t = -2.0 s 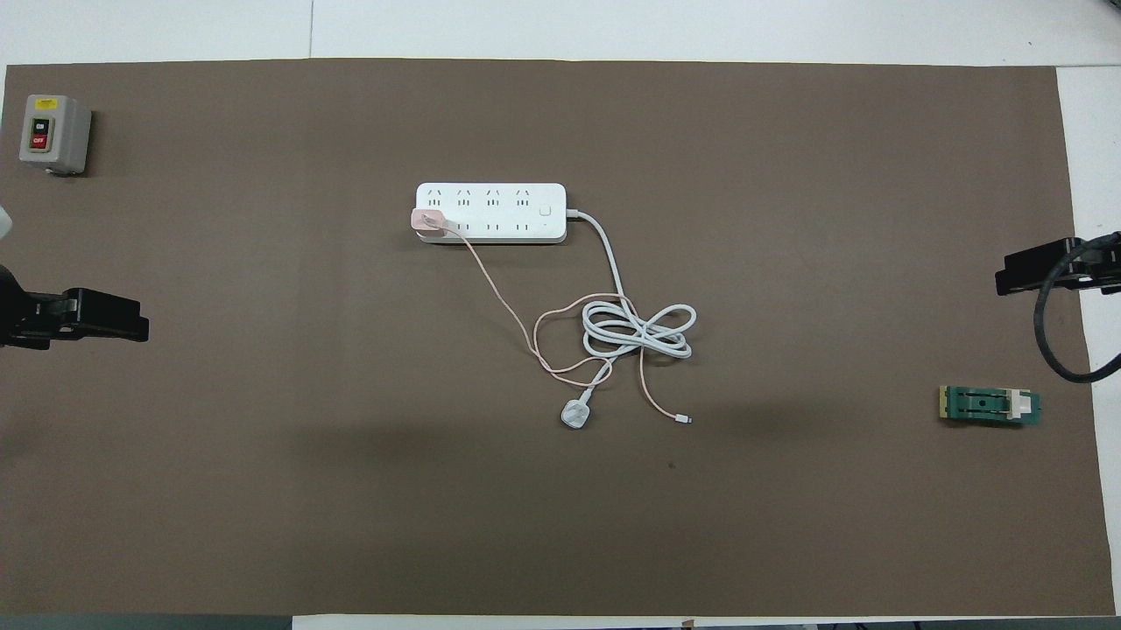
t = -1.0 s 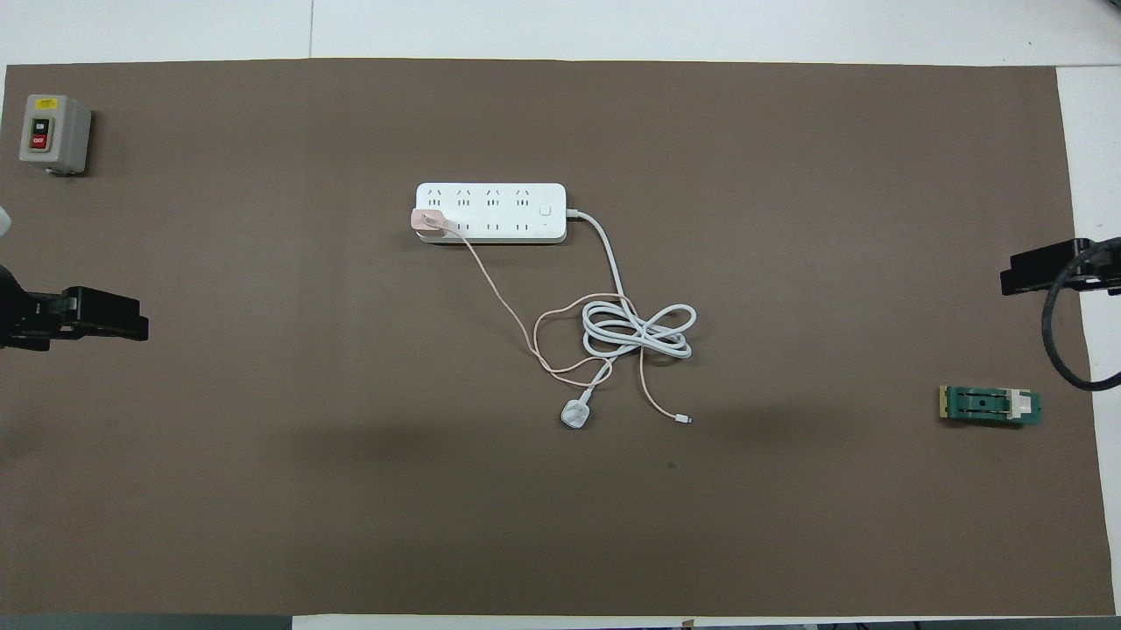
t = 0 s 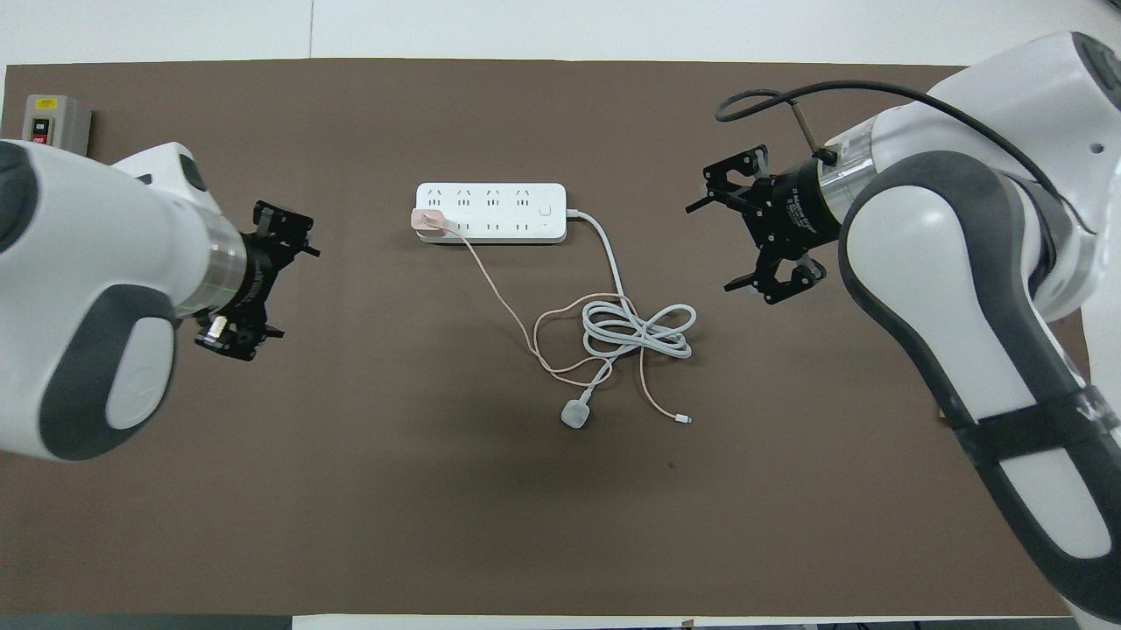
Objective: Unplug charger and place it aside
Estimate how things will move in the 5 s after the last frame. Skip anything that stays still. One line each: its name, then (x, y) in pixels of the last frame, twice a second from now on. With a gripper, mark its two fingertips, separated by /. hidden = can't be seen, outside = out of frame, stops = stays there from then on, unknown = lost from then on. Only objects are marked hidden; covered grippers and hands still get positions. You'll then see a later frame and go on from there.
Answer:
robot's left gripper: (306, 252)/(272, 326) (368, 188)/(364, 259) (386, 162)/(389, 226) (412, 165)/(415, 229) (427, 185)/(429, 246) (434, 201)/(435, 244) (436, 212)/(436, 232) stops
robot's right gripper: (731, 282)/(695, 211) (629, 262)/(614, 192) (569, 245)/(562, 183) (542, 233)/(534, 173) (535, 230)/(529, 172) (532, 232)/(525, 174) (529, 241)/(521, 184) stops

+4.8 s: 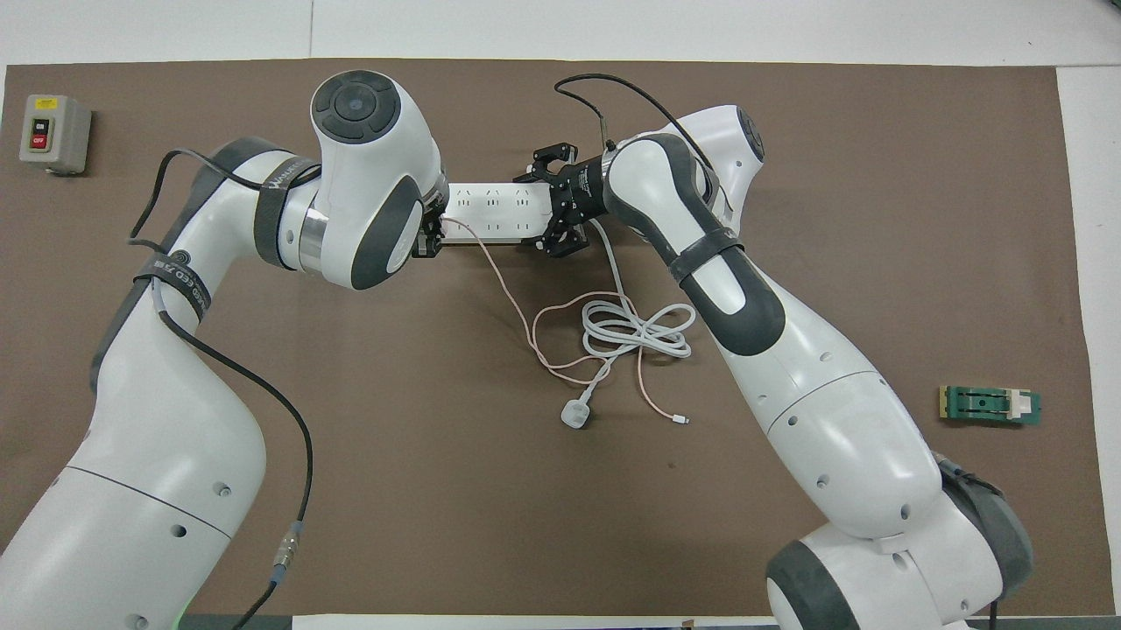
pink charger: hidden hidden hidden (378, 215) hidden (296, 282) (274, 312) (259, 333) stops
robot's left gripper: (436, 212)/(436, 232) (428, 204)/(428, 226) (428, 214)/(421, 234) (396, 214)/(379, 230) (325, 236)/(302, 240) (303, 288)/(282, 286) (287, 301)/(262, 299) (255, 307)/(192, 305) (255, 299)/(190, 298) (220, 288)/(146, 293) (182, 325)/(97, 335)
robot's right gripper: (523, 241)/(515, 186) (522, 241)/(515, 186) (522, 241)/(515, 186) (522, 243)/(514, 186) (534, 237)/(524, 180) (606, 213)/(593, 149) (700, 199)/(679, 127) (818, 201)/(776, 128) (943, 200)/(871, 158) (1055, 190)/(962, 187) outside/(1044, 231)

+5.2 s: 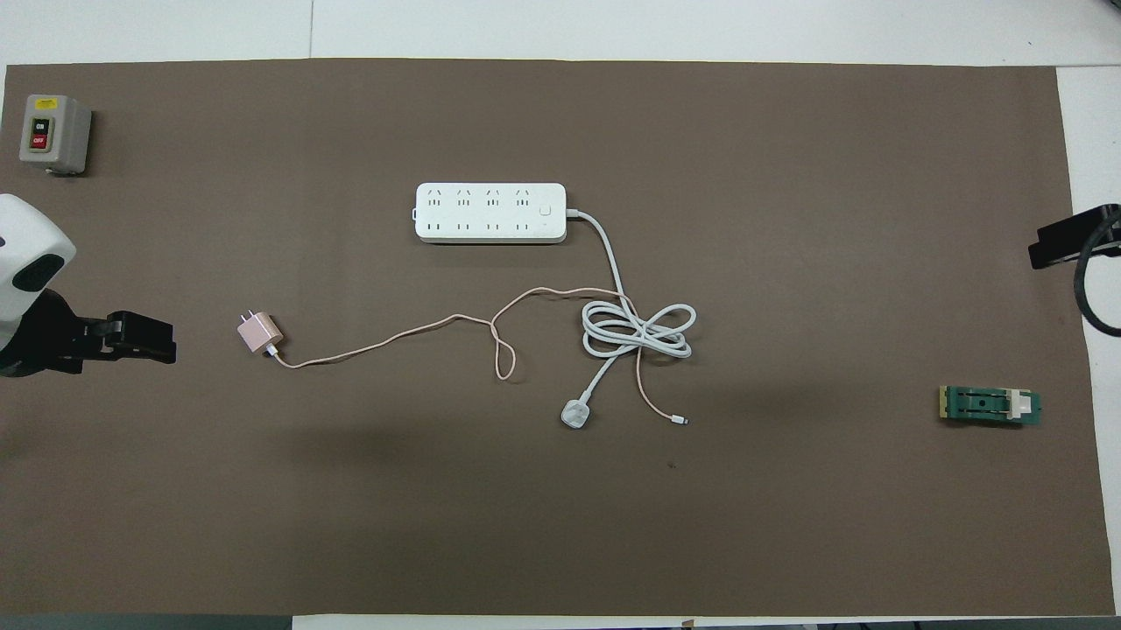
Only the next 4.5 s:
robot's left gripper: (165, 352)/(76, 363) (163, 348)/(72, 358) (179, 315)/(89, 321) (185, 319)/(95, 324) (190, 319)/(100, 323) (189, 320)/(99, 319) stops
robot's right gripper: outside/(1039, 256) outside/(1033, 280) outside/(1029, 292) (1119, 284)/(1022, 292) stops

